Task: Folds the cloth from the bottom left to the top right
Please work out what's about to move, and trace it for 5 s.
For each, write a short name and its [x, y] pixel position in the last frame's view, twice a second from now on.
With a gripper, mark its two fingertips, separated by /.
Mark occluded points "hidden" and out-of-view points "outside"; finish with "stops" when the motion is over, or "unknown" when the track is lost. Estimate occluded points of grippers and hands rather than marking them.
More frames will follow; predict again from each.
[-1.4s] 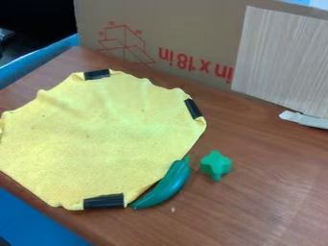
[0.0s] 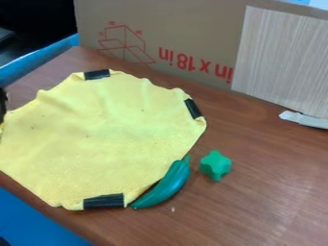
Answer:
yellow cloth with black tape: [97, 138] [97, 138] [93, 137] [82, 136] [80, 135] [91, 135] [105, 135] [114, 137] [120, 135] [127, 132] [129, 132]
black robot gripper: [0, 131]/[2, 122] [0, 139]/[5, 137] [0, 135]/[2, 134] outside [0, 88]/[4, 90] [26, 82]/[41, 84] [84, 76]/[95, 77] [122, 88]/[132, 87] [147, 96]/[155, 95] [157, 102]/[165, 101] [150, 98]/[170, 95]

